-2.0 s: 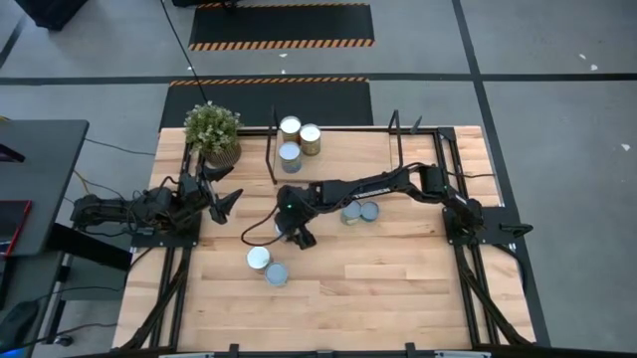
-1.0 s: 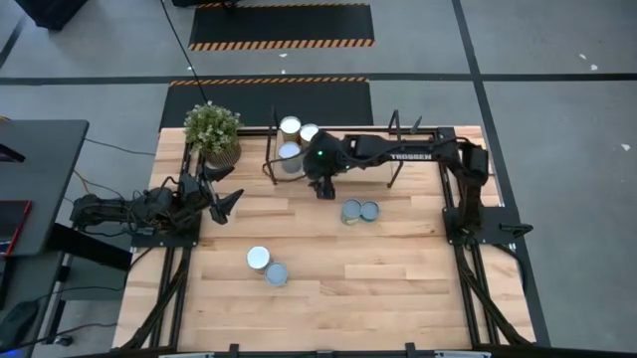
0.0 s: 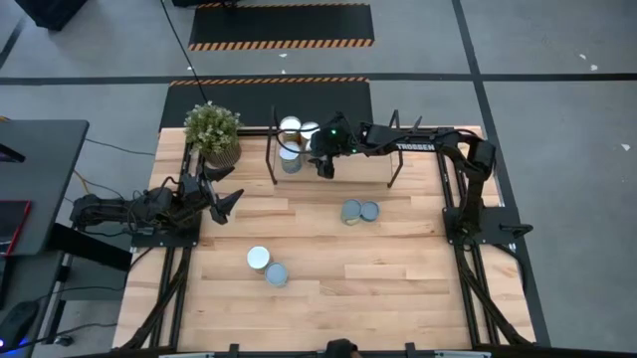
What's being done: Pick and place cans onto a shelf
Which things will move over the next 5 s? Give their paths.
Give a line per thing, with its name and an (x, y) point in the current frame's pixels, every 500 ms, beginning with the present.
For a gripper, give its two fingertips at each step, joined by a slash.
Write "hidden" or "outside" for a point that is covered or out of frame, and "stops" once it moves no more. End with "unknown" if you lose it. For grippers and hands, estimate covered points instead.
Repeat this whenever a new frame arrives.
robot's left gripper: (235, 168)/(243, 189) (235, 168)/(243, 189) (235, 168)/(243, 189) (235, 168)/(243, 189) (235, 168)/(243, 189) (235, 168)/(243, 189) (235, 168)/(243, 189) (235, 168)/(243, 189) (235, 168)/(243, 189) (237, 171)/(245, 193) (249, 217)/(243, 239)
robot's right gripper: (308, 161)/(311, 141) (307, 160)/(310, 140) (307, 171)/(311, 152) (310, 171)/(313, 152) (307, 170)/(309, 150) (309, 170)/(311, 148) (307, 164)/(309, 141) (330, 169)/(332, 146) (323, 149)/(329, 127) (321, 185)/(324, 162) (331, 217)/(331, 193)

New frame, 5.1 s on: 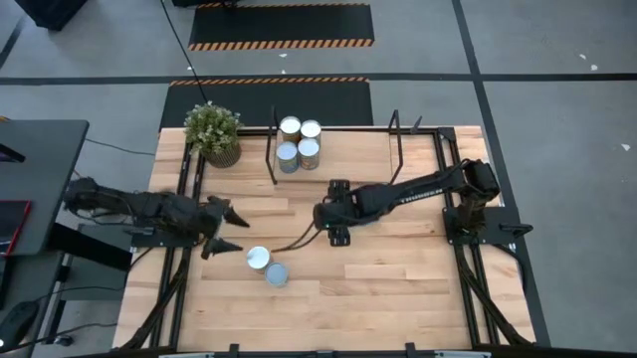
can with orange label: (259, 260) (259, 260) (262, 255) (275, 248) (295, 240) (311, 233) (322, 230) (332, 226) stops
can with blue-grey lid: (277, 274) (277, 274) (277, 274) (283, 276) (293, 280) (300, 281) stops
robot's left gripper: (249, 226)/(242, 248) (240, 241)/(239, 264) (257, 247)/(260, 270) (279, 238)/(283, 261) (298, 235)/(301, 259) (324, 221)/(326, 246) (343, 217)/(342, 241) (333, 212)/(334, 237) (311, 212)/(315, 237) (309, 222)/(313, 246) (310, 226)/(315, 249)
robot's right gripper: (329, 224)/(329, 199) (326, 237)/(327, 212) (326, 238)/(328, 212) (326, 236)/(327, 211) (340, 235)/(340, 210) (353, 233)/(356, 208) (363, 232)/(367, 207) (355, 235)/(359, 210) (344, 237)/(344, 211) (333, 234)/(333, 208) (332, 232)/(331, 210)

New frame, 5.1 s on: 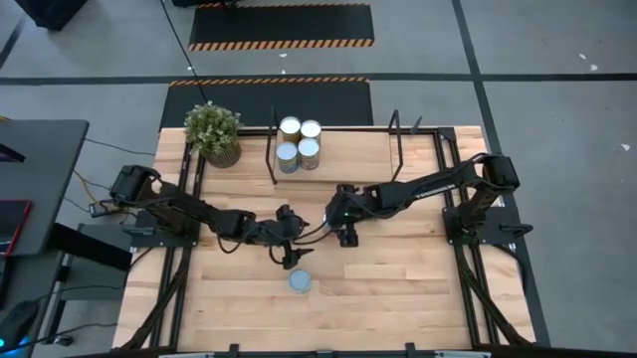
can with orange label: (334, 223) (335, 188) (335, 160) (334, 158) stops
can with blue-grey lid: (300, 281) (300, 281) (300, 281) (300, 281) (300, 281) (300, 281) (300, 281) (300, 281) (300, 281) (305, 278) (332, 259)
robot's left gripper: (309, 226)/(313, 250) (304, 213)/(308, 239) (293, 212)/(299, 235) (290, 210)/(295, 233) (290, 210)/(296, 233) (290, 210)/(296, 233) (290, 209)/(296, 233) (289, 217)/(293, 241) (280, 250)/(278, 275) (289, 290)/(280, 315) (319, 258)/(318, 283)
robot's right gripper: (332, 230)/(331, 209) (327, 179)/(332, 157) (332, 167)/(337, 148) (330, 162)/(335, 143) (329, 163)/(335, 145) (327, 163)/(333, 145) (323, 162)/(332, 142) (326, 168)/(333, 145) (318, 231)/(317, 203) (324, 241)/(323, 213) (335, 245)/(334, 218)

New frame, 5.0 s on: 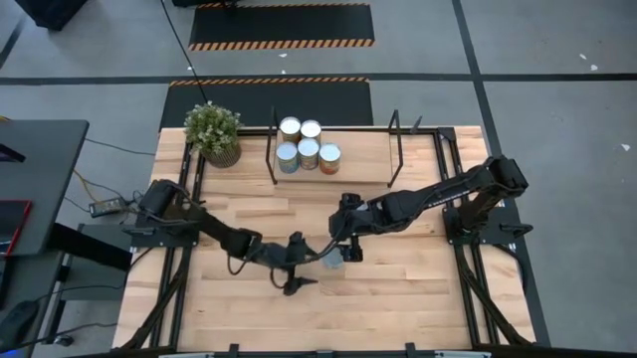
can with blue-grey lid: (332, 259) (335, 257) (335, 257) (335, 257) (336, 244) (340, 204) (339, 153) (337, 125) (335, 130) (333, 136) (335, 139)
robot's left gripper: (319, 258)/(318, 283) (321, 253)/(321, 278) (319, 254)/(319, 278) (322, 252)/(322, 276) (321, 252)/(321, 277) (309, 231)/(309, 257) (286, 200)/(290, 224) (263, 182)/(269, 205) (248, 176)/(255, 197) stops
robot's right gripper: (335, 245)/(334, 218) (333, 266)/(329, 238) (351, 268)/(350, 240) (335, 267)/(334, 241) (330, 264)/(329, 244) (339, 198)/(344, 178) (345, 139)/(351, 122) (329, 134)/(332, 119) (327, 145)/(327, 131) (327, 148)/(327, 132) (331, 150)/(332, 133)

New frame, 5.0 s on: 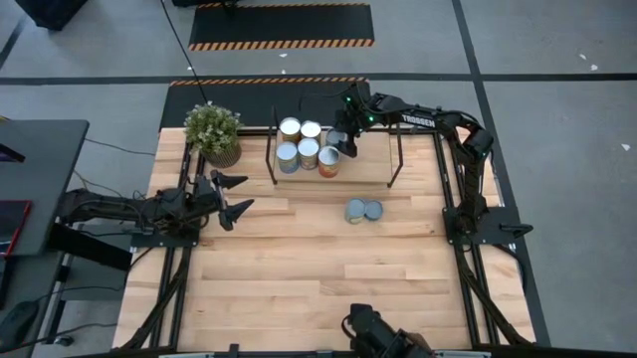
can with green label: (355, 211) (355, 211) (355, 211) (355, 211) (361, 209) hidden hidden hidden (349, 162) stops
robot's right gripper: (331, 150)/(332, 133) (333, 143)/(334, 122) (345, 166)/(346, 145) (339, 209)/(337, 186) (349, 214)/(350, 191) (360, 217)/(361, 195) (351, 200)/(355, 182) (349, 170)/(356, 153) (344, 168)/(351, 150) (342, 163)/(349, 143) (351, 137)/(361, 118)

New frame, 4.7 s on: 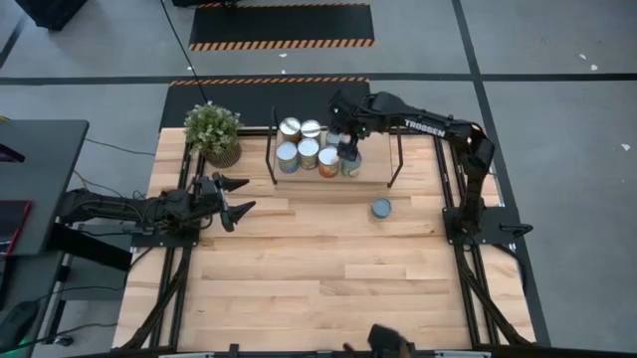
short can with grey lid: (381, 208) (381, 208) (381, 208) (381, 208) (381, 208) (382, 208) (378, 198) (369, 175) (366, 169) stops
robot's right gripper: (342, 148)/(350, 127) (345, 138)/(355, 121) (346, 144)/(355, 124) (346, 201)/(348, 178) (365, 215)/(365, 193) (379, 217)/(378, 194) (374, 210)/(375, 193) (369, 183)/(372, 166) (364, 179)/(367, 159) (366, 175)/(371, 153) (364, 194)/(370, 171)

